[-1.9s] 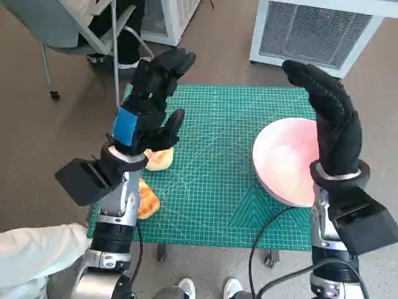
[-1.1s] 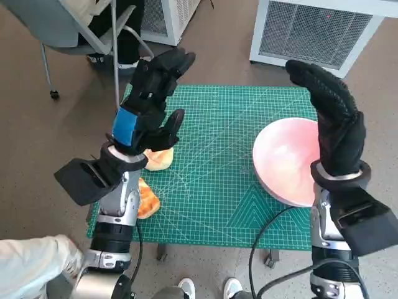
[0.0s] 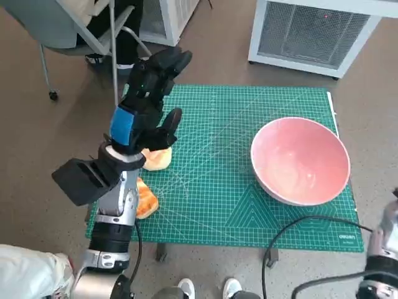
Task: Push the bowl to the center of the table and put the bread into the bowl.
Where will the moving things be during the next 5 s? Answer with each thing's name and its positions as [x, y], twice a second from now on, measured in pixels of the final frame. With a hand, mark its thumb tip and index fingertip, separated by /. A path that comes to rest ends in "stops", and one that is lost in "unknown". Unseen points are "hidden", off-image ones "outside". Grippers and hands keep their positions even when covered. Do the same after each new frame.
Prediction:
pink bowl: [302, 163] [302, 163] [302, 163] [298, 160] [289, 153] [273, 149] [253, 147] [241, 146] stops
left: [178, 109]/[190, 54] [178, 110]/[189, 54] [175, 109]/[185, 53] [171, 107]/[180, 50] [166, 108]/[174, 49] [157, 110]/[164, 53] [152, 111]/[158, 55] [148, 111]/[153, 55] [146, 112]/[151, 55] [137, 122]/[145, 66] [125, 155]/[148, 104]
right: outside outside outside [391, 146]/[368, 130] [374, 132]/[345, 123] [355, 123]/[327, 116] [334, 114]/[306, 109] [321, 107]/[294, 103] [328, 96]/[300, 92] [355, 67]/[317, 53] [367, 70]/[295, 31]

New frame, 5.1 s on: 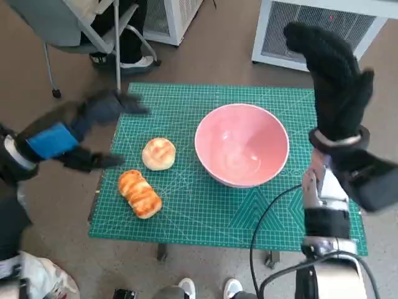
long striped bread roll: [138, 194] [138, 194] [138, 194] [138, 194] [138, 194] [139, 194] [137, 196] [139, 185] [153, 155] [167, 125] [210, 115]
left: [123, 161]/[149, 111] [115, 182]/[152, 141] [107, 202]/[155, 170] [113, 209]/[160, 180] [125, 213]/[169, 187] [134, 216]/[170, 197] [134, 215]/[164, 204] [135, 205]/[167, 194] [149, 175]/[183, 163] [162, 145]/[200, 131] [205, 135]/[243, 126]
right: [370, 71]/[290, 27] [372, 81]/[287, 32] [373, 91]/[283, 38] [373, 92]/[283, 41] [373, 93]/[285, 44] [374, 95]/[287, 47] [376, 97]/[289, 47] [377, 97]/[290, 47] [376, 99]/[291, 49] [375, 102]/[291, 50] [376, 105]/[294, 53]

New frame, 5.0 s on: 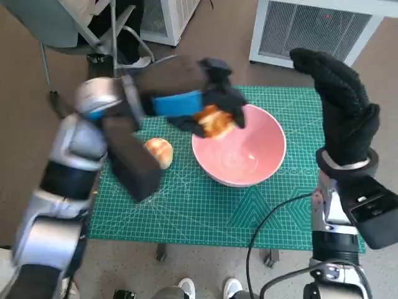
long striped bread roll: [210, 115] [234, 116] [238, 122] [244, 151] [234, 151] stops
left: [205, 135]/[243, 126] [227, 136]/[264, 128] [228, 140]/[270, 127] [233, 133]/[284, 100] [201, 124]/[248, 83] [176, 123]/[215, 79] [164, 131]/[197, 89] [160, 138]/[192, 99] [156, 148]/[187, 112] [153, 157]/[182, 126] [153, 166]/[178, 138]
right: [376, 105]/[294, 53] [381, 110]/[298, 54] [387, 115]/[304, 57] [391, 116]/[306, 57] [391, 113]/[306, 56] [387, 112]/[303, 56] [383, 109]/[301, 55] stops

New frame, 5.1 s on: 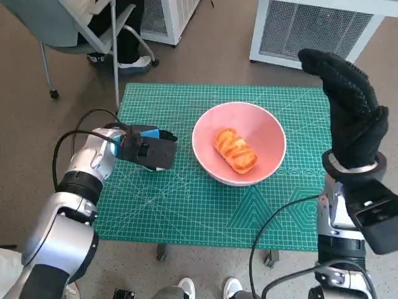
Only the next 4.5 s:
round bread bun: [156, 154] [157, 156] [161, 135] [181, 85] [215, 94] [229, 122] [241, 153] [244, 165] stops
left: [154, 168]/[177, 140] [153, 169]/[175, 148] [155, 148]/[178, 125] [178, 104]/[201, 73] [209, 113]/[239, 84] [216, 135]/[254, 106] [219, 141]/[262, 100] [229, 117]/[255, 52] [228, 94]/[231, 19] [223, 86]/[219, 15]
right: [384, 108]/[302, 54] [383, 108]/[302, 54] [382, 108]/[300, 54] [379, 106]/[298, 52] [380, 106]/[298, 52] [384, 107]/[300, 51] [391, 108]/[305, 48] [396, 105]/[311, 41] [397, 98]/[317, 29] [397, 94]/[318, 21]

